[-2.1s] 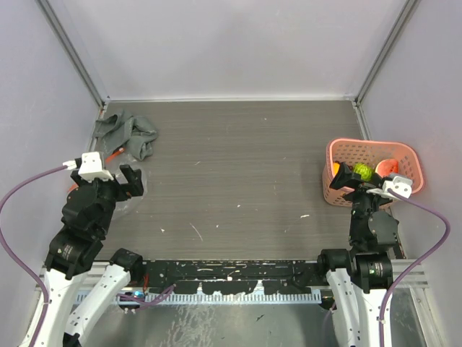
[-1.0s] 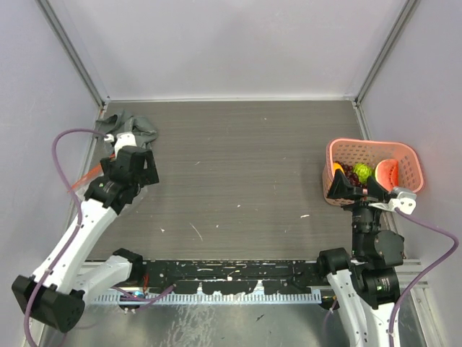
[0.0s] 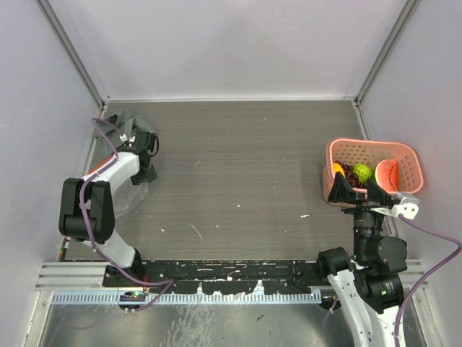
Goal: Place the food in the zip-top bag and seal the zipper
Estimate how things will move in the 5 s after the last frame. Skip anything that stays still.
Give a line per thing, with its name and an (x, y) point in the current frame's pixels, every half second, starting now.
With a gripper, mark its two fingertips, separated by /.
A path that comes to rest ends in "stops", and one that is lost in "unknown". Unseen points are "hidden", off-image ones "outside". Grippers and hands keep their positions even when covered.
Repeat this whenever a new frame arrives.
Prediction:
clear zip-top bag with orange zipper: (114, 186) (116, 188) (136, 188) (176, 185) (216, 186) (225, 196) (224, 196) (225, 197) (226, 198) (225, 201) (223, 202)
robot's left gripper: (140, 183)/(148, 181) (142, 183)/(142, 183) (158, 178)/(159, 178) (194, 179)/(195, 179) (226, 202)/(226, 203) (232, 220)/(232, 221) (223, 211)/(230, 228) (201, 199)/(220, 213) (191, 203)/(211, 210) (189, 204)/(209, 210) (188, 201)/(209, 206)
robot's right gripper: (339, 170)/(368, 176) (335, 170)/(364, 175) (305, 168)/(331, 167) (285, 171)/(308, 166) (271, 173)/(292, 168) (259, 178)/(276, 176) (252, 182)/(269, 180) (245, 177)/(260, 175) (243, 182)/(252, 181) (246, 188)/(250, 186) (241, 191)/(249, 189)

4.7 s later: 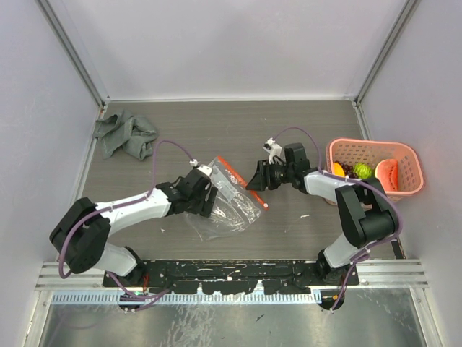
clear zip-top bag with orange zipper: (224, 201) (222, 202) (220, 202) (221, 199) (229, 166) (222, 168) (213, 173) (207, 175) (202, 178) stops
robot's left gripper: (189, 204)/(209, 210) (188, 204)/(208, 209) (190, 203)/(209, 208) (189, 198)/(210, 201) (186, 173)/(210, 174) (194, 166)/(215, 164) (187, 179)/(204, 173) (186, 176)/(202, 168) stops
robot's right gripper: (247, 188)/(254, 186) (239, 192)/(245, 190) (239, 192)/(241, 191) (240, 188)/(240, 188) (243, 163)/(243, 163) (239, 158)/(239, 158) (226, 178)/(226, 177) (220, 182)/(220, 182) (216, 182)/(216, 182) stops

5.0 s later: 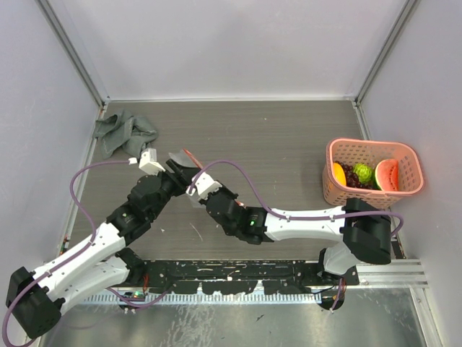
robot's left gripper: (188, 173)/(198, 168) (187, 173)/(199, 167) (188, 173)/(199, 168) (191, 174)/(199, 170) (201, 175)/(204, 173) (199, 173)/(200, 173) (205, 172)/(205, 172) (208, 174)/(209, 174) (213, 177)/(213, 176) (210, 178)/(211, 178) (212, 181)/(213, 181)
robot's right gripper: (215, 183)/(215, 183) (215, 183)/(215, 183) (215, 183)/(215, 183) (215, 184)/(215, 184) (213, 185)/(213, 185) (209, 190)/(216, 184) (209, 186)/(220, 178) (215, 184)/(226, 177) (211, 188)/(224, 178) (220, 183)/(231, 177) (220, 184)/(228, 180)

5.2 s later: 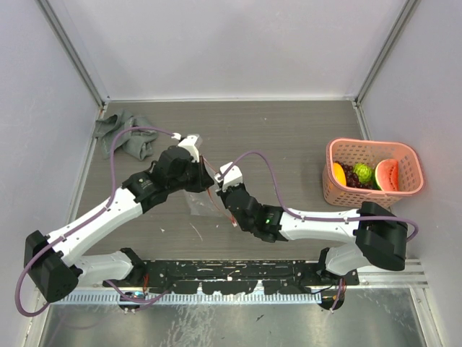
clear zip-top bag with orange zipper: (206, 183) (210, 181) (220, 180) (220, 178) (217, 174) (213, 169) (212, 176) (212, 178) (212, 179) (206, 179) (203, 179)
robot's left gripper: (213, 182)/(213, 182) (214, 186)/(223, 188) (215, 184)/(222, 185) (215, 185)/(219, 186) (208, 175)/(209, 175) (201, 158)/(202, 158) (200, 168)/(200, 168) (199, 172)/(200, 173) stops
robot's right gripper: (223, 182)/(225, 181) (226, 180)/(226, 180) (224, 180)/(224, 180) (225, 178)/(225, 178) (240, 173)/(240, 173) (242, 169)/(242, 169) (242, 171)/(242, 171) (234, 177)/(241, 176) (232, 176)/(250, 170) (284, 152)/(309, 153) (313, 152)/(339, 159)

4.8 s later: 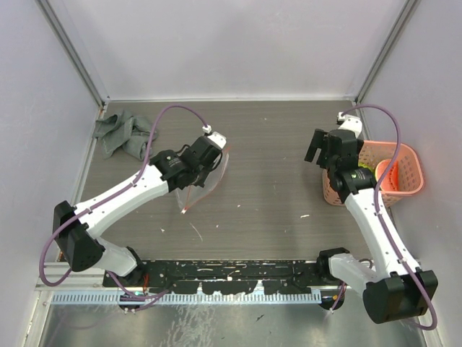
clear zip-top bag with orange zipper: (204, 179) (203, 179) (202, 179) (202, 179) (201, 179) (201, 179) (201, 179) (201, 179) (206, 178) (211, 177) (216, 176)
orange-yellow mango: hidden hidden (323, 173) (322, 172) (321, 171) (320, 170) (320, 169) (321, 167) (322, 164) (324, 160) (326, 157)
pink plastic basket: (373, 173) (371, 173) (357, 173) (355, 172) (353, 172) stops
bumpy green fruit: (362, 173) hidden hidden hidden hidden hidden hidden (344, 171) stops
watermelon slice: (387, 176) (386, 176) (374, 176) hidden hidden hidden hidden hidden hidden hidden hidden
robot's left gripper: (197, 174)/(197, 174) (196, 174)/(196, 175) (195, 174)/(196, 175) (195, 174)/(196, 174) (195, 174)/(196, 175) (195, 175)/(195, 175) (195, 175)/(196, 175) (195, 175)/(196, 175) (197, 175)/(198, 175) (206, 174)/(207, 174) (214, 175)/(214, 175)
robot's right gripper: (312, 151)/(338, 157) (305, 156)/(330, 161) (291, 155)/(313, 159) (300, 147)/(323, 152) (319, 158)/(337, 166) (310, 167)/(328, 175) (309, 167)/(323, 173) (311, 164)/(324, 169) (319, 155)/(332, 161) (322, 153)/(335, 159) (324, 150)/(338, 156)

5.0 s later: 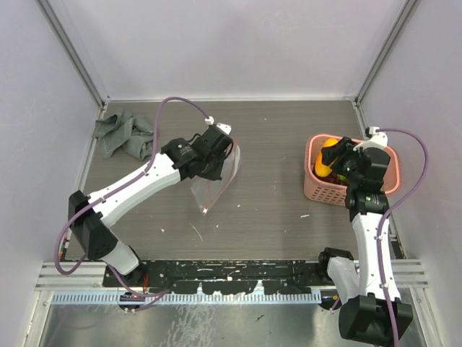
clear zip-top bag with orange zipper: (216, 176) (229, 175) (235, 175) (237, 176) (239, 177) (240, 179) (236, 181) (230, 174) (218, 170) (212, 171) (211, 172)
orange-yellow mango: (326, 157) (309, 147) (286, 148) (260, 155) (257, 162) (255, 169) (234, 181) (232, 177) (219, 173) (212, 176) (212, 177)
robot's left gripper: (216, 175)/(217, 175) (235, 173)/(236, 173) (245, 173)/(245, 173) (245, 175)/(246, 175) (246, 175)/(247, 175) (246, 173)/(247, 173) (241, 174)/(242, 174) (228, 166)/(228, 166) (211, 157)/(212, 157) (206, 161)/(206, 162) (205, 163)/(205, 163)
robot's right gripper: (324, 149)/(338, 155) (315, 138)/(328, 141) (275, 145)/(285, 145) (256, 149)/(267, 149) (257, 155)/(269, 156) (252, 164)/(264, 164) (247, 161)/(265, 160) (257, 156)/(280, 154) (309, 150)/(334, 156) (333, 156)/(356, 167) (326, 170)/(343, 180)

